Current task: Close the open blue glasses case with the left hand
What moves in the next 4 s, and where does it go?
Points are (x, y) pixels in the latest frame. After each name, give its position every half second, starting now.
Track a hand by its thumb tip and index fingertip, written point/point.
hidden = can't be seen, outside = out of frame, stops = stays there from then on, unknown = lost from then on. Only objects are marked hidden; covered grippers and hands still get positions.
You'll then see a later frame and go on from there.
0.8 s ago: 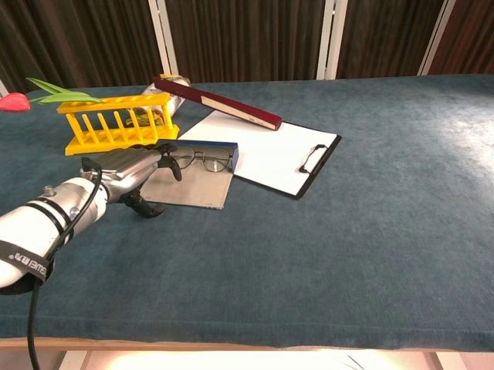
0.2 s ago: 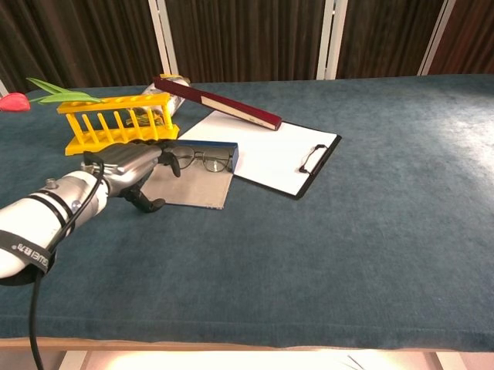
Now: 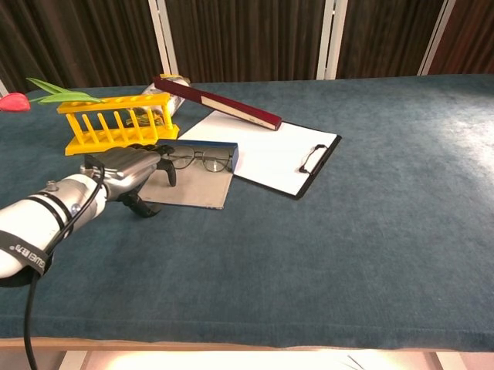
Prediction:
blue glasses case: (191, 171) (191, 170) (194, 169) (199, 170) (204, 169) (211, 167) (218, 168) (221, 172) (221, 173)
left robot hand: (158, 207)/(173, 184) (157, 205)/(172, 183) (165, 199)/(176, 187) (177, 186)/(183, 169) (184, 173)/(188, 157) (188, 158)/(195, 146) (197, 152)/(203, 142) (209, 153)/(211, 118) (201, 158)/(208, 102)

